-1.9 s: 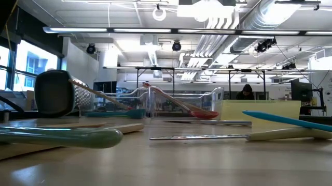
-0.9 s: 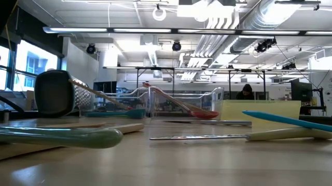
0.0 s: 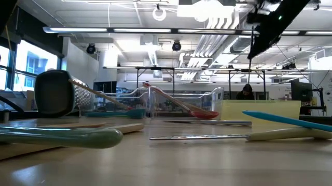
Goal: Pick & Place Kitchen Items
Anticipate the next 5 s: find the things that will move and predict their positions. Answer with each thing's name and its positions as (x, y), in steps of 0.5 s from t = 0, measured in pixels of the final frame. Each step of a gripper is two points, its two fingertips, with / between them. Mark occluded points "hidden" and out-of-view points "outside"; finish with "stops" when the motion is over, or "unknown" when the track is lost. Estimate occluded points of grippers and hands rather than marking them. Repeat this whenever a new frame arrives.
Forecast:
thin metal knife: (251, 56) (254, 75) hidden hidden hidden hidden hidden hidden hidden hidden hidden
robot's left gripper: outside (162, 17)/(163, 16) (147, 39)/(147, 38) (139, 57)/(137, 56) (137, 61)/(135, 59) (134, 52)/(134, 48) (129, 36)/(126, 32) (103, 19)/(96, 11) outside outside (50, 20)/(3, 1)
robot's right gripper: (249, 59)/(249, 59) (253, 83)/(253, 83) (260, 83)/(261, 83) (263, 99)/(263, 98) (255, 100)/(257, 98) (244, 83)/(247, 80) (237, 41)/(234, 53) outside outside outside outside

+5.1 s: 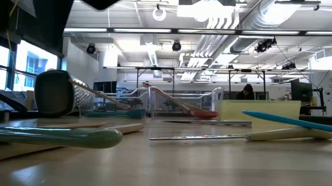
green knife: (49, 137) (49, 137) (52, 137) (56, 141) (83, 60) hidden hidden hidden hidden hidden hidden
brown wooden spoon: (52, 128) (52, 128) (52, 128) (52, 128) (43, 128) stops
light wooden spatula: (62, 140) (62, 140) (62, 140) (62, 140) (60, 134) stops
robot's left gripper: (48, 41)/(1, 27) (46, 98)/outside (53, 148)/(11, 158) (40, 166)/(20, 172) (73, 74)/(63, 73) outside outside outside outside outside outside

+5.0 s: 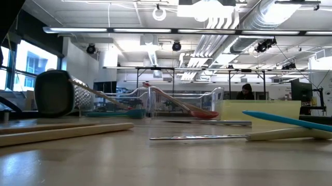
green knife: hidden hidden hidden hidden (250, 27) (250, 66) (251, 89) (255, 98) (255, 104) (254, 104) hidden
robot's left gripper: outside outside outside outside outside outside outside (176, 16)/(177, 2) (168, 23)/(169, 11) (167, 20)/(168, 6) (159, 14)/outside
robot's right gripper: outside outside outside outside (266, 38)/(266, 38) (265, 69)/(265, 69) (264, 94)/(264, 94) (265, 100)/(265, 100) (262, 104)/(262, 104) (259, 104)/(261, 103) (251, 90)/(254, 86)

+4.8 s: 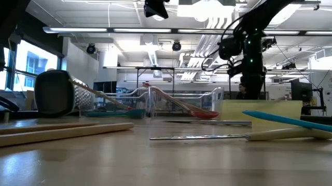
robot's left gripper: (166, 16)/(167, 0) (143, 8)/outside outside outside outside outside outside outside outside outside outside
robot's right gripper: (257, 100)/(258, 96) (250, 76)/(253, 72) (243, 44)/(244, 53) outside/(247, 15) outside outside outside outside outside outside outside

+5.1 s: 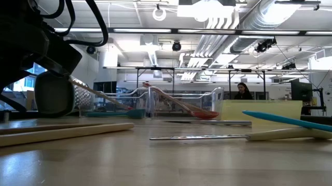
brown wooden spoon: (45, 128) (52, 118) (80, 2) (117, 2) (154, 2) (183, 3) (179, 9) (192, 12) (212, 15) (233, 18) (221, 36)
light wooden spatula: (60, 134) (66, 135) stops
robot's left gripper: outside outside (95, 14)/(97, 8) outside outside outside outside outside outside outside (152, 0)/(152, 0)
robot's right gripper: outside outside outside outside outside outside outside outside outside outside (208, 12)/(208, 12)

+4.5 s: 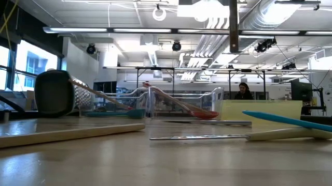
brown wooden spoon: (233, 18) (221, 36) (209, 54) (196, 71) (194, 73) (189, 79) (180, 93) (181, 99) stops
red spoon with wooden handle: (188, 105) (187, 105) (186, 105) (185, 104) (183, 101) (181, 100) stops
red-handled metal spoon: (171, 99) (172, 96) (172, 94) (173, 91) (173, 87) (173, 88) (171, 96) stops
robot's left gripper: outside (152, 0)/(152, 0) (145, 14)/(145, 14) (146, 24)/(146, 23) (145, 34)/(145, 34) (144, 32)/(145, 32) (143, 31)/(144, 31) (143, 31)/(143, 31) (142, 29)/(142, 28) (141, 22)/(142, 21) (144, 9)/(145, 8)
robot's right gripper: outside (208, 12)/(208, 12) (189, 40)/(189, 40) (193, 70)/(193, 70) (191, 76)/(191, 76) (189, 75)/(189, 75) (193, 83)/(193, 83) (187, 77)/(191, 77) (191, 53)/(195, 52) outside/(218, 12) outside/(267, 15)

